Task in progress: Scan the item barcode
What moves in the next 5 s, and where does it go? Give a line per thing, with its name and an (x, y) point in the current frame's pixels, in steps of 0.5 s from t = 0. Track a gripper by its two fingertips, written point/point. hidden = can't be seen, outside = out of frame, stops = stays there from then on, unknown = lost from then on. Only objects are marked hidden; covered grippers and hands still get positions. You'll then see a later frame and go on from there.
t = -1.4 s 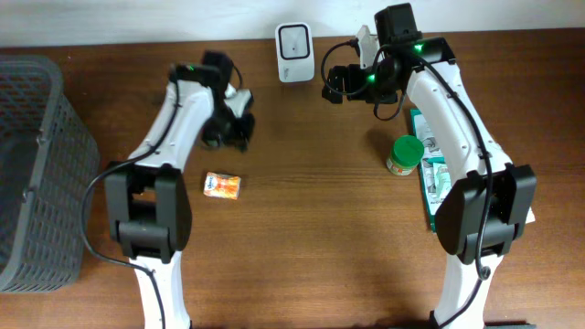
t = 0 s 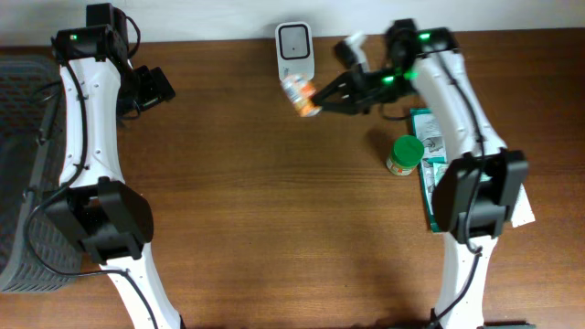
small orange box: (300, 95) hidden hidden hidden (361, 128) (409, 196) stops
robot's left gripper: (124, 121)/(165, 99) (124, 121)/(165, 99) (124, 121)/(165, 99) (124, 121)/(165, 99) (124, 121)/(165, 99) (124, 121)/(165, 99) (124, 121)/(165, 99) (124, 121)/(165, 98) (124, 122)/(165, 99) (109, 101)/(156, 75) (129, 197)/(182, 191)
robot's right gripper: (305, 108)/(305, 108) (348, 101)/(348, 101) (313, 26)/(313, 26) (302, 48)/(302, 48) (361, 127)/(361, 127) (404, 151)/(436, 150) (480, 163)/(559, 164) (417, 178)/(471, 174) (404, 202)/(452, 198) stops

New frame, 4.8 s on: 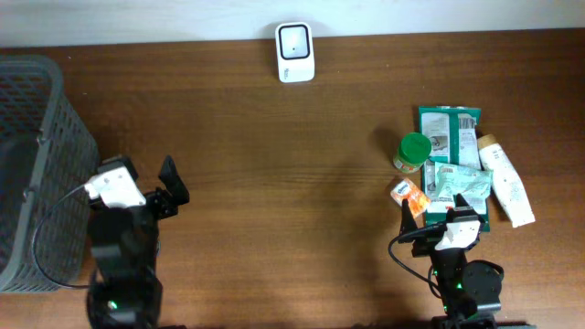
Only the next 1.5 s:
robot's left gripper: (118, 171)/(168, 156) (139, 207)/(191, 208) stops

